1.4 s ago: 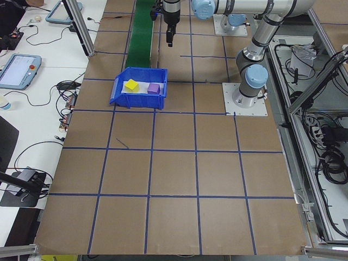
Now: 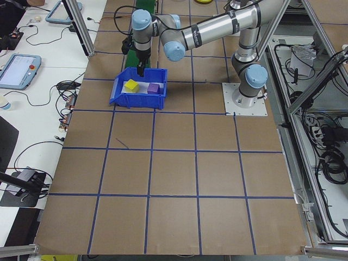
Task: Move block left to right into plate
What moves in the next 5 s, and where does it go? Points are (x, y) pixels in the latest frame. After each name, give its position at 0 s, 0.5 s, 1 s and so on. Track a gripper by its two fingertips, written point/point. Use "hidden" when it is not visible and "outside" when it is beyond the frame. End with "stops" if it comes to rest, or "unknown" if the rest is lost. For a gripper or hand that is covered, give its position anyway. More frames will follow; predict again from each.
purple block: (154, 89) (152, 88) (150, 87) (147, 86) (144, 75) (141, 64) (138, 53) (139, 53) hidden hidden hidden
left gripper: (142, 77)/(139, 74) (142, 81)/(141, 77) (143, 85)/(144, 81) (144, 89)/(146, 84) (141, 79)/(144, 74) (139, 68)/(141, 63) (137, 57)/(139, 51) (133, 55)/(135, 50) (129, 70)/(133, 64) (126, 88)/(130, 83) (127, 91)/(132, 85)

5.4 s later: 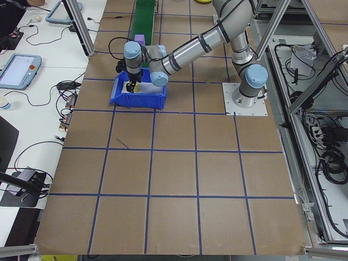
purple block: (140, 41) (140, 38) (141, 35) (141, 32) (141, 29) (142, 26) (142, 23) (143, 20) (143, 18) (143, 15) (144, 13)
yellow block: (132, 86) (129, 83) (129, 68) (130, 51) (133, 52) (136, 53) (137, 53) (138, 50) (138, 46) (138, 43) (139, 40)
left gripper: (129, 91)/(134, 86) (127, 86)/(131, 81) (128, 70)/(132, 66) (130, 53)/(133, 49) (137, 51)/(140, 47) (145, 50)/(146, 45) (155, 49)/(156, 44) (169, 48)/(167, 43) stops

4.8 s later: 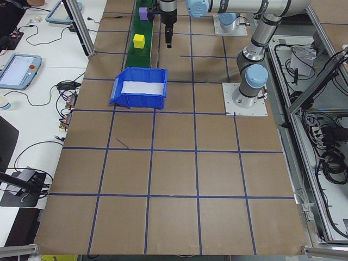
yellow block: (139, 41) (139, 38) (140, 35) (140, 32) (141, 29) (141, 27) (141, 24) (142, 21) (142, 19) (143, 16) (143, 13)

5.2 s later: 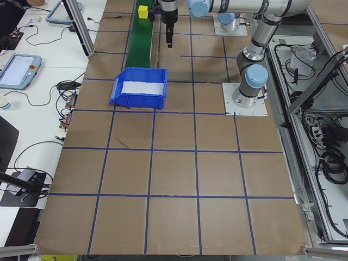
yellow block: (143, 12) (143, 9) (145, 7) (146, 5) (146, 4) hidden hidden hidden hidden hidden hidden

